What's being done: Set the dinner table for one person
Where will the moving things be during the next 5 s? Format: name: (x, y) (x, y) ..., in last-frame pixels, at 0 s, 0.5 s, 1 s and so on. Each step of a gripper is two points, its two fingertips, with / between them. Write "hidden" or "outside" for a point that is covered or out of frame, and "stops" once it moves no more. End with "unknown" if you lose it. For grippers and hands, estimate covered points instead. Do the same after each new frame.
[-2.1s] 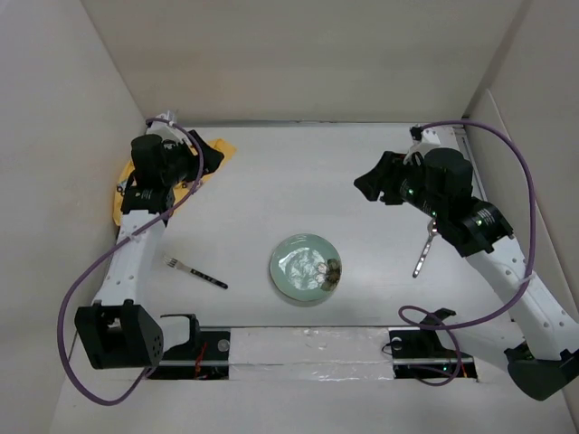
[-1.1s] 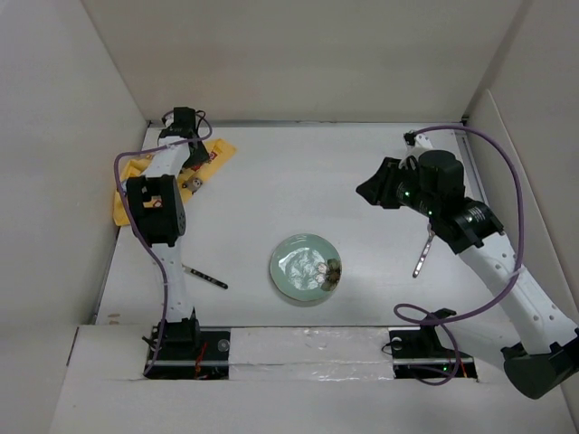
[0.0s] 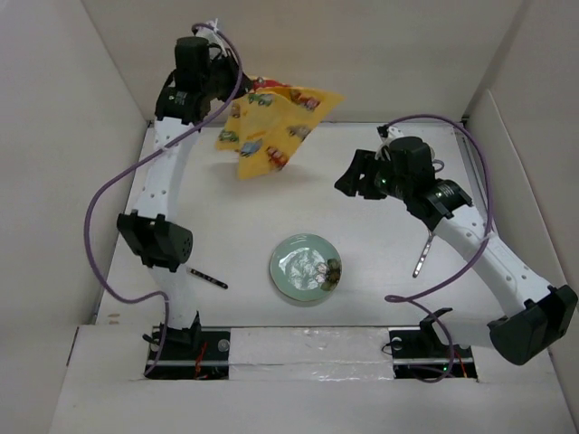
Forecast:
yellow car-print placemat: (270, 125) (295, 137) (266, 169) (261, 174) (261, 174) (261, 174) (267, 173) (278, 171) (294, 156) (298, 138) (292, 154)
robot's left gripper: (249, 84)/(251, 83) (245, 82)/(246, 81) (229, 150)/(237, 146) (252, 206)/(267, 206) (240, 217)/(260, 218) (242, 222)/(253, 223) (242, 221)/(245, 221) (187, 129)/(190, 128) (186, 114)/(187, 112) (182, 74)/(183, 72) (209, 197)/(210, 195)
robot's right gripper: (335, 183)/(352, 185) (336, 162)/(363, 167) (335, 185)/(340, 186) (323, 169)/(335, 172) (329, 167)/(343, 171) (328, 168)/(335, 170) (326, 169)/(326, 169) (359, 134)/(359, 134) (391, 117)/(391, 117) (395, 68)/(395, 68) (375, 190)/(375, 190)

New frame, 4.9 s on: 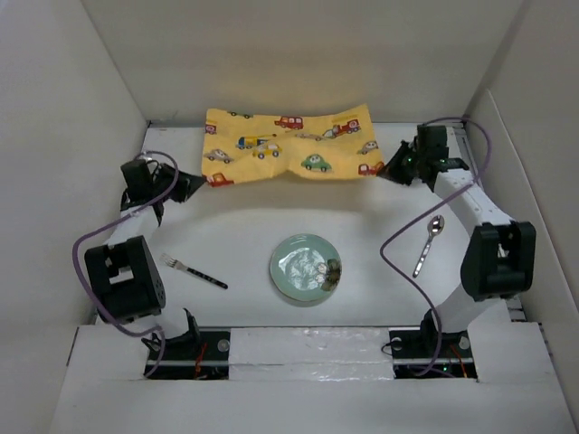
yellow car-print placemat: (291, 147) (295, 179) (298, 192) stops
green plate: (306, 268) (306, 268) (306, 268) (306, 268) (306, 268) (303, 262) (291, 183) (296, 186) stops
robot's left gripper: (203, 179)/(204, 177) (209, 214)/(210, 212) (205, 231)/(206, 229) (187, 211)/(211, 192) (239, 204)/(241, 203) (215, 222)/(223, 219) (215, 216)/(224, 212) (218, 218)/(226, 215) (216, 221)/(225, 218) (218, 215)/(221, 214) (219, 215)/(225, 213)
robot's right gripper: (378, 172)/(378, 172) (378, 216)/(378, 216) (387, 229)/(387, 229) (384, 222)/(384, 222) (335, 274)/(345, 278) (330, 264)/(330, 264) (317, 185)/(317, 185) (317, 194)/(317, 194) (321, 188)/(329, 196) (430, 136)/(431, 138) (433, 162)/(441, 168)

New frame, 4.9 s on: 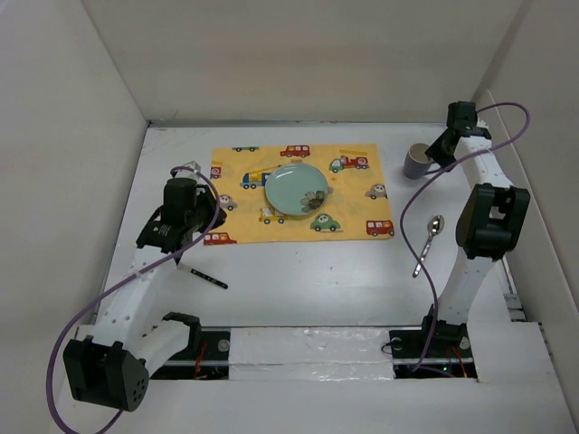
gray-purple mug: (421, 161) (417, 161) (384, 123) (367, 143) (364, 151) (365, 153) (365, 153) (365, 153) (365, 153) hidden hidden
metal spoon: (428, 245) (428, 245) (428, 245) (428, 245) (428, 245) (428, 245) (428, 245) (426, 243) (387, 159) (346, 185) (340, 185)
robot's left gripper: (219, 214)/(225, 213) (220, 214)/(225, 212) (221, 213)/(226, 211) (220, 212)/(226, 210) (220, 212)/(226, 210) (221, 211)/(226, 209) (226, 211)/(231, 210) (228, 210)/(233, 209) (228, 211)/(232, 210) (216, 217)/(224, 211) (198, 262)/(211, 246)
robot's right gripper: (433, 160)/(442, 167) (434, 165)/(434, 165) (398, 121)/(398, 121) (375, 146)/(375, 146) (379, 148)/(379, 148) (399, 130)/(399, 130) (429, 235)/(439, 245) (425, 248)/(425, 248) (382, 163)/(383, 163) (345, 191)/(345, 191) (339, 192)/(340, 192)

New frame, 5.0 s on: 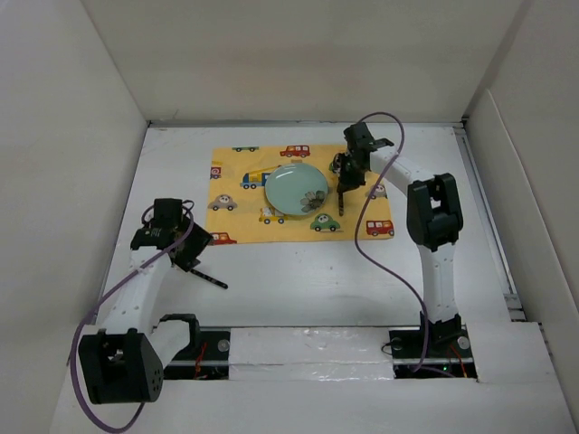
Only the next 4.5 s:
metal fork: (194, 272) (194, 272) (194, 272) (197, 267) (201, 202) (239, 182) (244, 186) (244, 191) stops
robot's left gripper: (198, 260)/(211, 244) (196, 281)/(211, 260) (197, 275)/(205, 262) (205, 273)/(207, 270) (200, 204)/(204, 201) (251, 181)/(255, 181) (243, 192)/(247, 192) (243, 197)/(247, 197) (234, 198)/(251, 198) (205, 120)/(238, 112)
robot's right gripper: (340, 191)/(341, 191) (329, 195)/(343, 196) (327, 162)/(342, 164) (338, 152)/(352, 154) (361, 190)/(361, 190) (353, 218)/(353, 218) (358, 221)/(358, 221) (357, 221)/(360, 222) (358, 204)/(362, 205) (436, 131)/(441, 133)

